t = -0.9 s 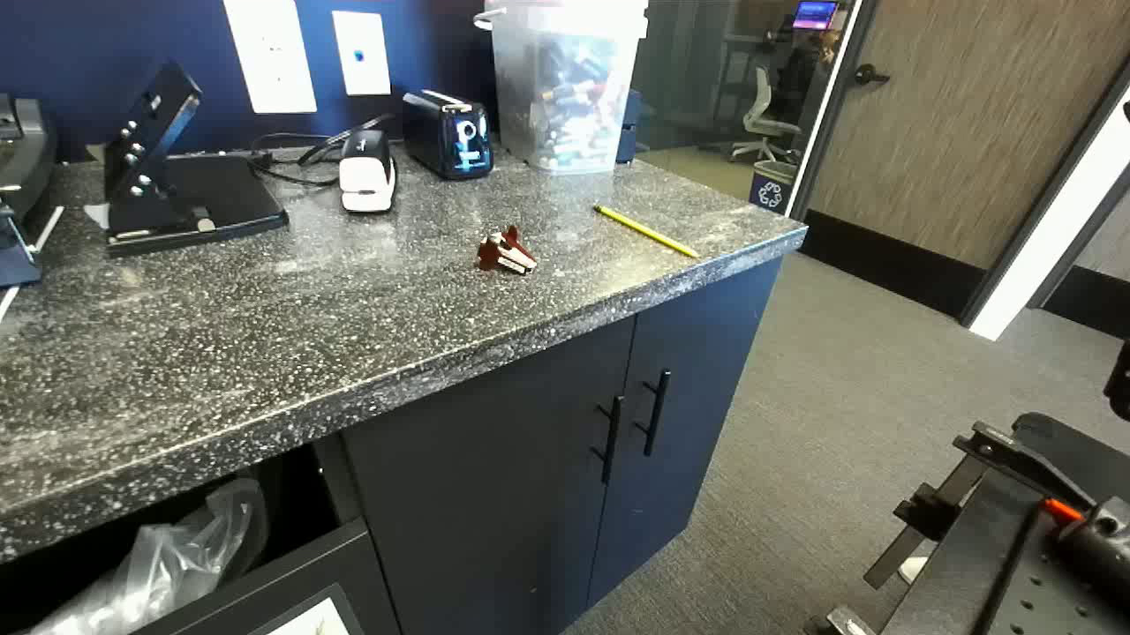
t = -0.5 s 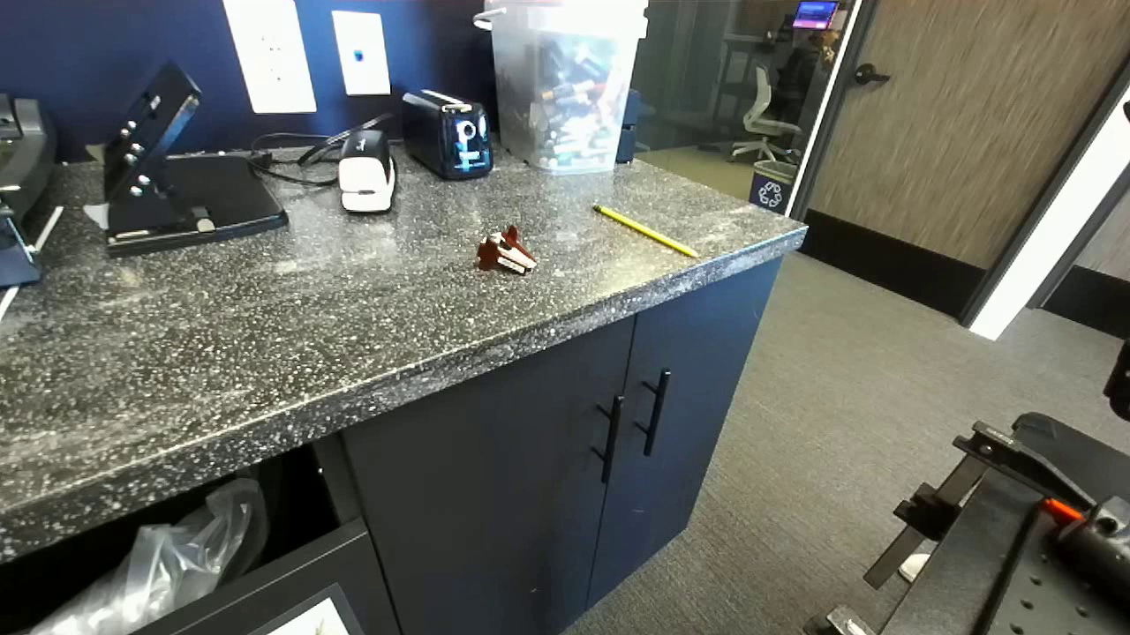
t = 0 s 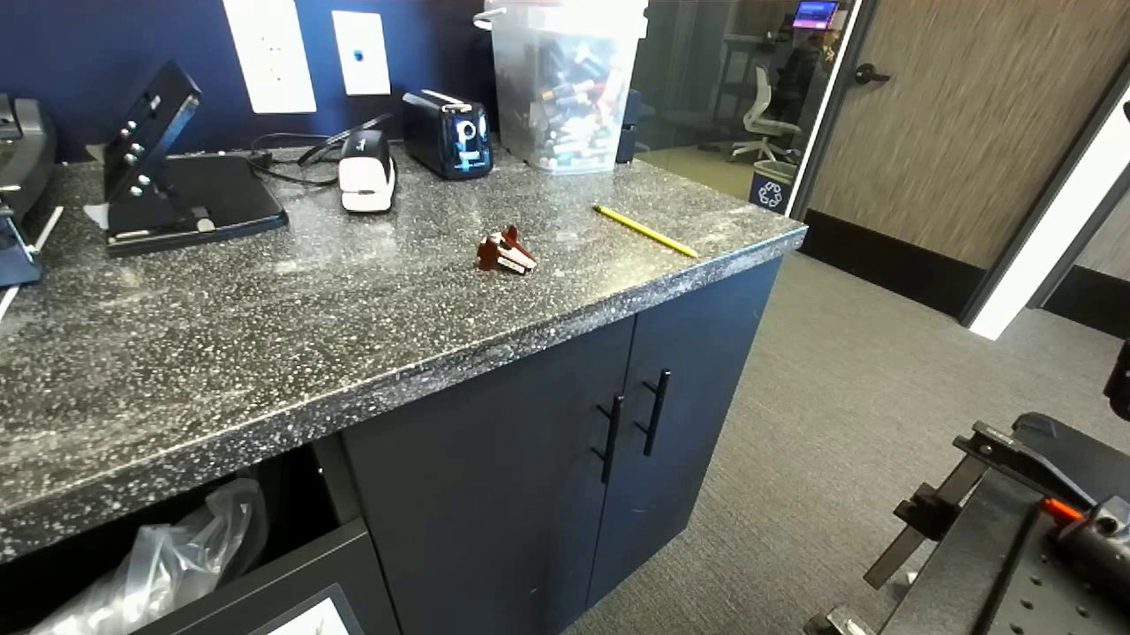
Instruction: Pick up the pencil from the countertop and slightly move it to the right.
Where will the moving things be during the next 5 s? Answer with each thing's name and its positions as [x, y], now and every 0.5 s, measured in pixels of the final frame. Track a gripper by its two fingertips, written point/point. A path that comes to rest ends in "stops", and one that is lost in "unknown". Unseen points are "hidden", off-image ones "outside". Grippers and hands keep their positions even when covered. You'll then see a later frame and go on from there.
yellow pencil: [646, 231] [646, 231] [646, 231] [646, 231] [646, 231] [646, 231] [646, 231] [635, 236] [646, 201] [744, 179] [787, 220]
robot gripper: outside outside [910, 83]/[970, 79] [721, 180]/[780, 172] [612, 242]/[668, 228] [580, 228]/[634, 219] [595, 222]/[623, 217] [602, 219]/[612, 217] [614, 185]/[623, 183] [707, 172]/[716, 169] [752, 213]/[761, 210]

